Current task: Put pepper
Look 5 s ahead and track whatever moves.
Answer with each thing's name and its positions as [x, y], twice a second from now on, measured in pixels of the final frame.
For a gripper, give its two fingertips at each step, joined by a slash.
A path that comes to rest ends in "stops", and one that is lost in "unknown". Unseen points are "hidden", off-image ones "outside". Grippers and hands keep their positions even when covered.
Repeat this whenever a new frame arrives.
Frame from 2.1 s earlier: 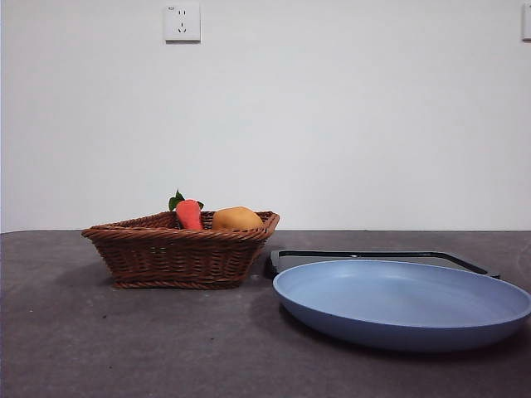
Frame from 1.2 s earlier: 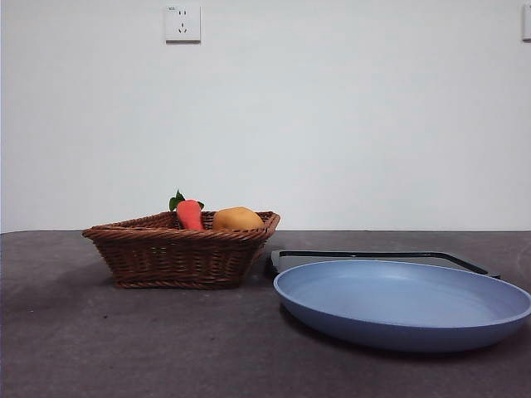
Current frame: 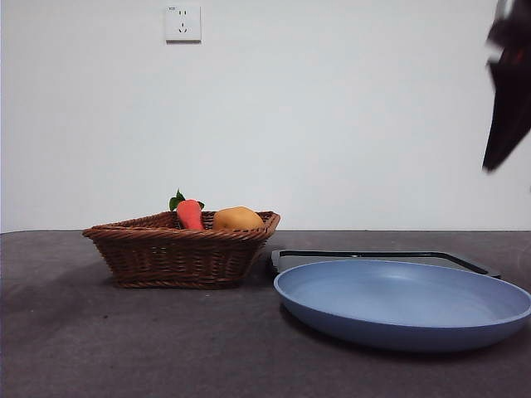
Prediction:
blue plate: [403, 305] [403, 305] [408, 282] [424, 190] [443, 101] [448, 87] [448, 87] [448, 90] [448, 101] [389, 200] [373, 198]
green pepper: hidden hidden hidden hidden hidden hidden hidden hidden [210, 173] [290, 117] [331, 179]
left gripper: outside outside outside outside [145, 163]/[182, 153] [164, 250]/[197, 250] [164, 264]/[193, 266] [168, 250]/[189, 255] [179, 179]/[202, 186] [248, 127]/[282, 132] [282, 190]/[316, 200]
right gripper: [487, 172]/[529, 176] [465, 281]/[522, 290] [486, 273]/[497, 278] [507, 173]/[514, 180] [529, 93]/[529, 99] outside outside outside outside [477, 194]/[486, 198] [461, 189]/[470, 194]

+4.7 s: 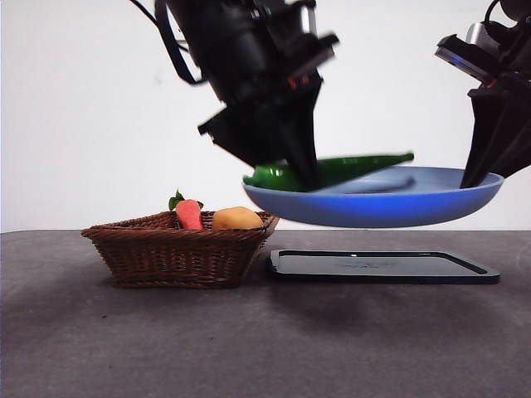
blue plate: [373, 197] [372, 199] [384, 192] [385, 221] [378, 247] [377, 252] stops
green pepper: [327, 172] [333, 183] [354, 179] [369, 213] [366, 240] [365, 245] stops
left gripper: [283, 182]/[314, 192] [282, 196]/[318, 205] [260, 76]/[295, 58] outside outside outside outside outside outside outside outside
right gripper: [462, 188]/[471, 193] [461, 190]/[470, 195] [472, 185]/[481, 190] [459, 216]/[465, 223] [446, 244]/[453, 251] [446, 178]/[467, 188] outside outside outside outside outside

